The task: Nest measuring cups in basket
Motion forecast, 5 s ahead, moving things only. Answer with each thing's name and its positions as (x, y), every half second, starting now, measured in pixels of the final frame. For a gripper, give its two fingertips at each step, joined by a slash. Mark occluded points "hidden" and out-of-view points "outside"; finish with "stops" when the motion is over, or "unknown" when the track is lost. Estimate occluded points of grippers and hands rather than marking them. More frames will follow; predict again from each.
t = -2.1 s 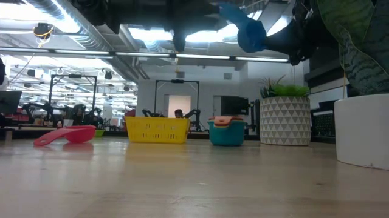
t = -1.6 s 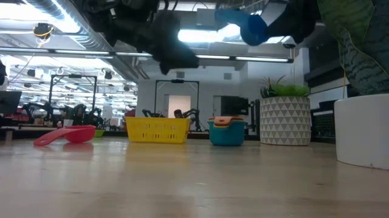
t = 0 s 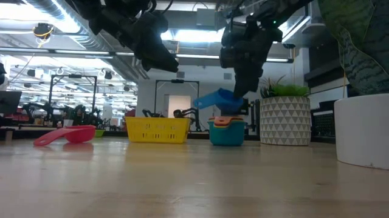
blue measuring cup: (222, 101) (224, 109) (222, 123) stops
robot's left gripper: (178, 70)/(178, 66) (179, 69)/(179, 65) (179, 70)/(179, 66) (191, 74)/(192, 71) (194, 68)/(197, 68) (206, 93)/(207, 95) (197, 118)/(197, 121) (202, 117)/(201, 120) (204, 117)/(203, 121) (203, 119)/(203, 122) (187, 73)/(185, 74)
robot's right gripper: (235, 102)/(235, 103) (235, 104)/(236, 106) (235, 103)/(235, 106) (234, 101)/(234, 104) (239, 99)/(237, 102) (274, 117)/(269, 119) (243, 137)/(241, 138) (223, 128)/(223, 128) (223, 127)/(222, 127) (222, 126)/(221, 127) (228, 129)/(227, 129)

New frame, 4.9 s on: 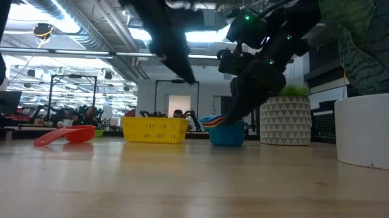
pink measuring cup: (71, 134) (71, 134) (71, 134) (71, 134) (71, 134) (70, 135) (68, 135) (79, 120) (120, 78) (193, 24) (230, 72)
robot's left gripper: (195, 84)/(194, 85) (139, 43)/(137, 41) (96, 72)/(95, 71) (98, 91)/(98, 90) (87, 116)/(88, 116) (79, 130)/(79, 131) (78, 131)/(78, 132) (76, 131)/(76, 131) (139, 83)/(139, 83) (198, 34)/(198, 34) (229, 72)/(229, 72)
robot's right gripper: (226, 129)/(225, 129) (241, 96)/(239, 98) (258, 57)/(255, 59) (257, 56)/(255, 59) (257, 57)/(255, 60) (257, 57)/(255, 60) (257, 57)/(255, 60) (270, 64)/(267, 67) (284, 53)/(281, 56) (281, 55)/(279, 58) (282, 56)/(279, 58)

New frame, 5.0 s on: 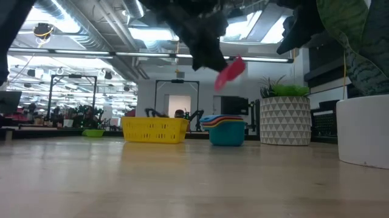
pink measuring cup: (230, 72) (227, 95) (224, 101) (221, 107) (222, 115) (222, 119) stops
robot's left gripper: (229, 72)/(229, 72) (225, 95)/(225, 94) (223, 99)/(223, 99) (223, 99)/(224, 98) (223, 99)/(224, 98) (222, 99)/(225, 97) (199, 73)/(201, 70) (157, 80)/(159, 78) (121, 110)/(125, 108) (105, 128)/(109, 128) (99, 132)/(103, 133)

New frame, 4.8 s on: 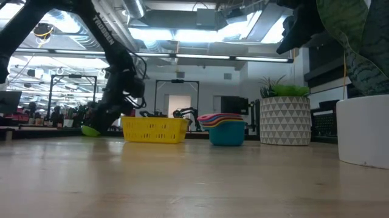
green measuring cup: (91, 131) (89, 132) (88, 132) (87, 131) (103, 124) (118, 114) (102, 123) (87, 132) (81, 136) stops
robot's left gripper: (99, 132)/(103, 133) (97, 131)/(101, 133) (94, 130)/(99, 132) (96, 131)/(96, 131) (110, 117)/(110, 117) (133, 79)/(133, 79) (122, 61)/(122, 61) (97, 63)/(98, 63) (74, 74)/(81, 76) (65, 112)/(73, 115) (59, 133)/(68, 135)

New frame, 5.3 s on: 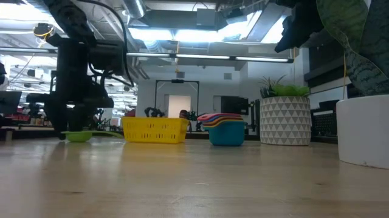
green measuring cup: (84, 136) (83, 136) (46, 135) (105, 72) (179, 16) (213, 44) (221, 89) (223, 97) (228, 109) (232, 117) (232, 117)
robot's left gripper: (64, 140)/(74, 141) (61, 140)/(63, 140) (24, 137)/(25, 137) (85, 100)/(85, 99) (194, 15)/(193, 15) (217, 43)/(217, 44) (224, 89)/(224, 90) (224, 93)/(223, 93) (224, 92)/(223, 94) (224, 92)/(223, 94) (215, 100)/(214, 102)
robot's right gripper: (279, 53)/(277, 56) (279, 53)/(277, 56) (279, 53)/(277, 56) (279, 53)/(277, 56) (279, 53)/(277, 56) (278, 52)/(276, 55) (264, 55)/(262, 59) (247, 82)/(247, 83) (243, 92)/(244, 93) (243, 97)/(244, 97) (254, 105)/(255, 105)

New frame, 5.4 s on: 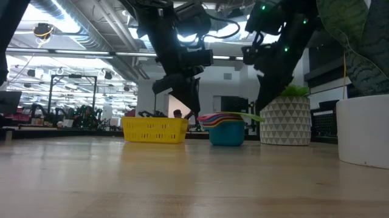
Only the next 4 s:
green measuring cup: (232, 117) (230, 117) (226, 116) stops
robot's left gripper: (199, 111)/(198, 112) (199, 120)/(199, 120) (204, 119)/(204, 119) (205, 117)/(205, 118) (202, 128)/(202, 128) (212, 127)/(212, 127) (207, 112)/(207, 112) (162, 66)/(162, 66) (142, 70)/(141, 69)
robot's right gripper: (257, 114)/(258, 113) (254, 131)/(256, 131) (229, 135)/(230, 136) (230, 136)/(232, 137) (229, 135)/(230, 136) (228, 134)/(230, 136) (239, 120)/(240, 123) (255, 89)/(254, 92) (256, 90)/(256, 93)

